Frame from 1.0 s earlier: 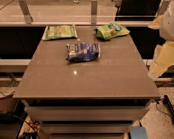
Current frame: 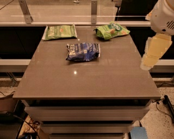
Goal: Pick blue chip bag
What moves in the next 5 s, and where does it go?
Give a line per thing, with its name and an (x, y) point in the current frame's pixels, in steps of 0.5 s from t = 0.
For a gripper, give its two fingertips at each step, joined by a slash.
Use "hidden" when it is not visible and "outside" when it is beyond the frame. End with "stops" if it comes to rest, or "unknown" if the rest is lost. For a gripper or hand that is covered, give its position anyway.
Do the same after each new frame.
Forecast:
robot gripper with yellow fingers: (145, 68)/(145, 58) (135, 61)/(135, 50) (125, 56)/(125, 46) (116, 55)/(117, 45) (108, 56)/(108, 46) (101, 59)/(102, 48) (96, 61)/(97, 50) (92, 63)/(93, 51) (88, 63)/(88, 51) (90, 62)/(90, 50) (91, 63)/(91, 51)

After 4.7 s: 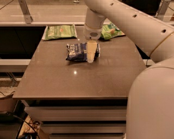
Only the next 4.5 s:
blue chip bag: (83, 52) (83, 52) (83, 52) (82, 53) (82, 52) (82, 52) (82, 52) (82, 52) (82, 52) (84, 44)
robot gripper with yellow fingers: (90, 62)/(90, 50) (91, 64)/(91, 51) (91, 64)/(91, 53) (90, 63)/(90, 54) (89, 59)/(90, 56) (89, 59)/(90, 55) (89, 59)/(90, 55) (89, 59)/(90, 55) (89, 59)/(90, 55) (91, 51)/(92, 48)

